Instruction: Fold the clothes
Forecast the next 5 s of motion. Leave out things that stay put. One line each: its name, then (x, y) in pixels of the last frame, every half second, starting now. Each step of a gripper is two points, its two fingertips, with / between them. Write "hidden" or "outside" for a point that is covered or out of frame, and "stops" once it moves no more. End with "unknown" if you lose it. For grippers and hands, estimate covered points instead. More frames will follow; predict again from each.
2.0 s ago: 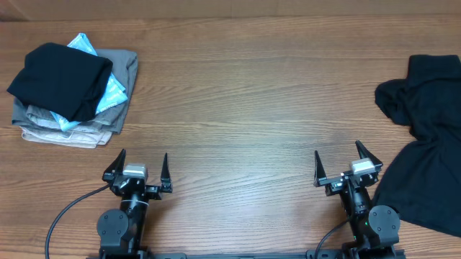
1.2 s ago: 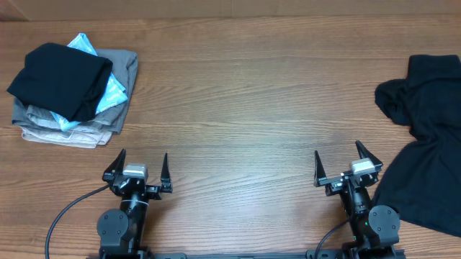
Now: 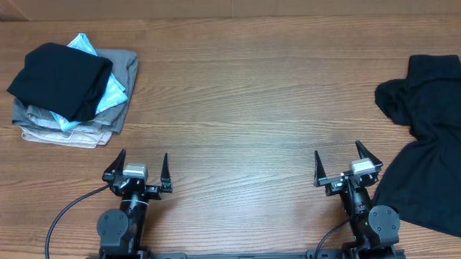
robot's right gripper: (315, 153)/(354, 143) (315, 153)/(354, 143) (316, 151)/(356, 142) (332, 148)/(376, 139) (364, 125)/(419, 117) (329, 83)/(373, 80) (372, 92)/(388, 101) (377, 98)/(392, 109) (387, 96)/(400, 105) (382, 101)/(394, 109) (381, 101)/(393, 109)

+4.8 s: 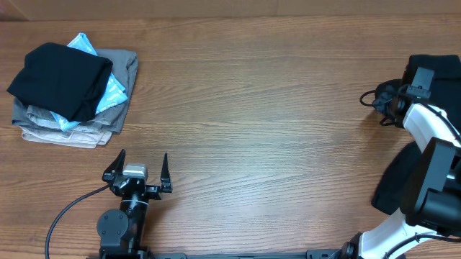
black t-shirt: (447, 144) (447, 144) (447, 144) (447, 144) (441, 142) (404, 136) (369, 133) (362, 132) stops
robot's right gripper: (381, 101)/(393, 110) (382, 99)/(393, 106) (378, 103)/(389, 111) (383, 106)/(384, 106) (352, 95)/(352, 95) (284, 91)/(284, 91) (231, 107)/(231, 107) (289, 86)/(289, 86) (289, 85)/(305, 90) (268, 106)/(277, 104) (267, 106)/(274, 102)

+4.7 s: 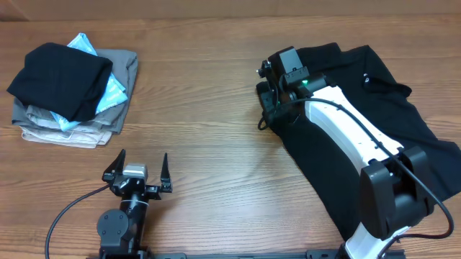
black t-shirt: (362, 132) (362, 132) (362, 132) (362, 132) (362, 132) (356, 134) (350, 137) (341, 139) (337, 140) stops
robot's left gripper: (125, 150)/(165, 154) (125, 150)/(165, 154) (125, 150)/(165, 154) (125, 150)/(165, 154) (125, 150)/(165, 154) (125, 150)/(165, 154) (125, 150)/(165, 154) (125, 150)/(165, 154) (125, 150)/(165, 154) (148, 144)/(185, 160) (190, 105)/(220, 124)
robot's right gripper: (269, 106)/(276, 103) (265, 108)/(272, 104) (261, 117)/(271, 111) (260, 120)/(270, 113) (260, 118)/(268, 113) (264, 119)/(265, 119) (234, 133)/(234, 133) (210, 178)/(217, 171) (251, 132)/(267, 129) (313, 106)/(345, 120) (320, 103)/(351, 118)

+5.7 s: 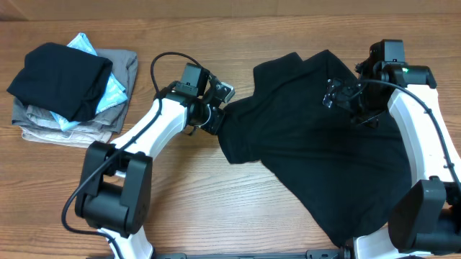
black t-shirt: (337, 140) (337, 140) (331, 140) (322, 139) (312, 139) (302, 140) (302, 140) (302, 140) (301, 139) (289, 134) (273, 128)
robot's left gripper: (222, 122)/(222, 122) (226, 115)/(226, 115) (220, 125)/(220, 125) (195, 138)/(195, 138) (183, 150)/(184, 150) (175, 110)/(194, 108) (227, 60)/(228, 61) (238, 82)/(238, 82) (231, 83)/(231, 83) (214, 78)/(214, 78) (175, 73)/(177, 73)

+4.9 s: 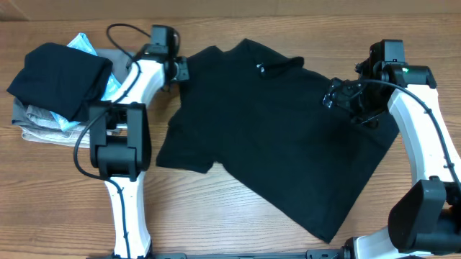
robot's left gripper: (178, 74)/(178, 74) (176, 43)/(190, 41) outside (151, 0)/outside stops
robot's right gripper: (320, 103)/(351, 118) (320, 103)/(351, 118) (320, 98)/(351, 113) (290, 68)/(311, 75) (241, 64)/(260, 67) (248, 64)/(267, 68) (254, 65)/(259, 67) (256, 60)/(256, 60) (278, 20)/(291, 24) (286, 18)/(299, 22) (285, 34)/(285, 34)

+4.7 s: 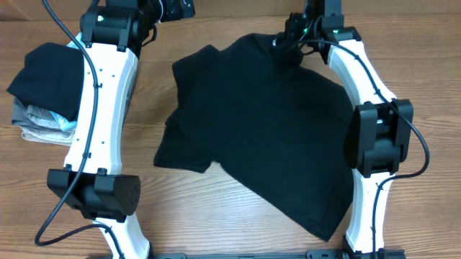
robot's right gripper: (287, 25)/(287, 26) (284, 43)/(284, 43) (281, 55)/(282, 55) (294, 50)/(294, 50) (296, 36)/(318, 40) (356, 40)/(384, 54) (359, 65)/(386, 81) (383, 118)/(383, 118) (380, 127)/(380, 127) (376, 128)/(376, 128) (400, 111)/(400, 111)

